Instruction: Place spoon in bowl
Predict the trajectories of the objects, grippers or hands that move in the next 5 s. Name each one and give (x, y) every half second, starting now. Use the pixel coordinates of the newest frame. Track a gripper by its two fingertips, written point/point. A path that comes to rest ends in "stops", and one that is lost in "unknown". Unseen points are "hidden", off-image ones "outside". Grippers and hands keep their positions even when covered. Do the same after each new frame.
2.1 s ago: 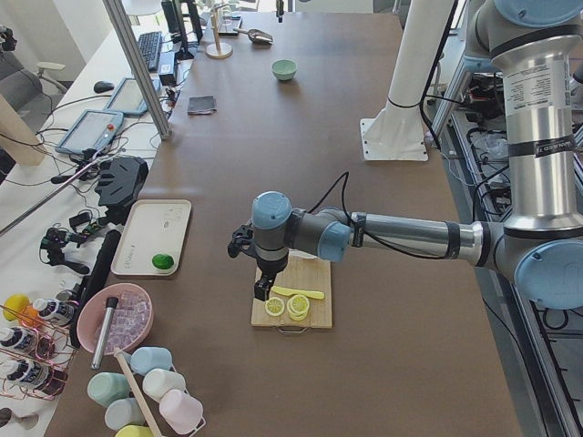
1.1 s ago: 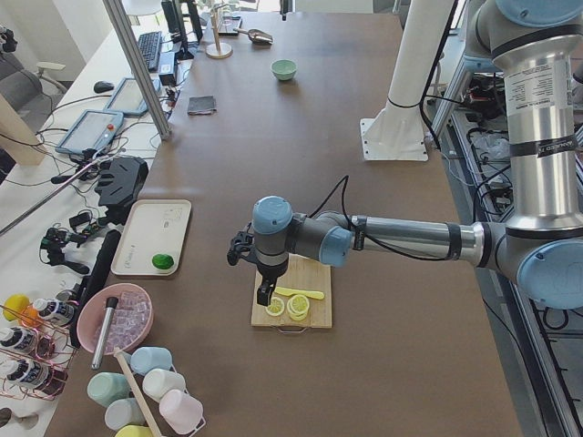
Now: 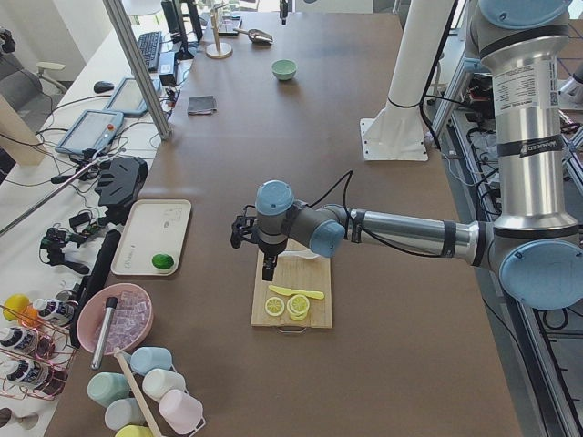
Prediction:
white spoon: (302, 254) (302, 254) (302, 254) (302, 254) (302, 254) (302, 254) (302, 254) (301, 253) (295, 229) (287, 193) (288, 167)
green bowl: (284, 69) (284, 69) (284, 69) (283, 70) (282, 71) (281, 73) (282, 84) (292, 103) (300, 117) (307, 126) (309, 131)
robot's left gripper: (269, 278)/(274, 251) (276, 263)/(280, 238) (280, 253)/(283, 228) (283, 250)/(286, 226) (289, 253)/(291, 229) (294, 260)/(296, 238) (293, 262)/(295, 245) (292, 259)/(293, 249) (291, 252)/(291, 248) (279, 205)/(279, 202) (282, 152)/(281, 149)
robot's right gripper: (285, 27)/(283, 21) (285, 40)/(283, 34) (285, 57)/(284, 51) (286, 66)/(285, 59) (286, 68)/(285, 65) (283, 68)/(283, 68) (285, 79)/(285, 79) (295, 98)/(295, 98) (305, 113)/(305, 113) (312, 122)/(312, 122) (308, 123)/(309, 120)

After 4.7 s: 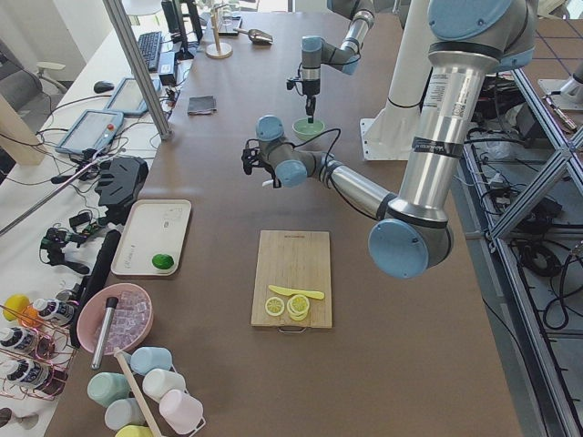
white spoon: (284, 182) (290, 160) (296, 138) hidden hidden (302, 136) stops
robot's left gripper: (278, 186)/(278, 183) (284, 142)/(283, 139) (289, 129)/(287, 124) (290, 141)/(286, 123) (277, 166)/(278, 146) (261, 227)/(272, 205) (254, 271)/(269, 247) (269, 296)/(284, 269) (266, 297)/(281, 269) (265, 292)/(281, 265) (263, 297)/(278, 269)
robot's right gripper: (311, 124)/(312, 124) (304, 115)/(306, 111) (295, 81)/(299, 77) (291, 65)/(294, 62) (289, 48)/(290, 44) (287, 35)/(285, 29) (285, 27)/(284, 21) (286, 26)/(284, 19) (287, 25)/(286, 19) (287, 21)/(286, 15) (284, 19)/(284, 13)

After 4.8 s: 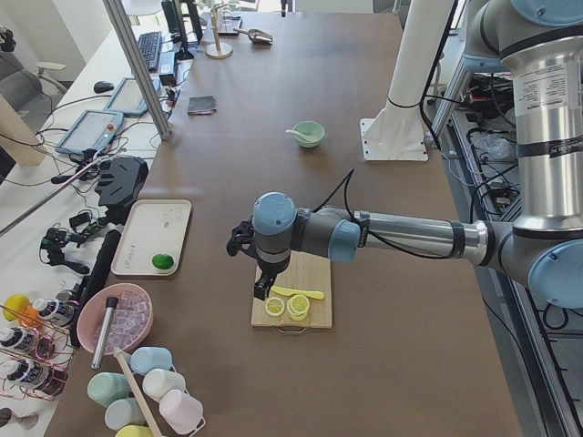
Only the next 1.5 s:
robot's left gripper: (265, 295)/(280, 267) (261, 297)/(276, 269) (258, 292)/(273, 264) (252, 292)/(268, 264)

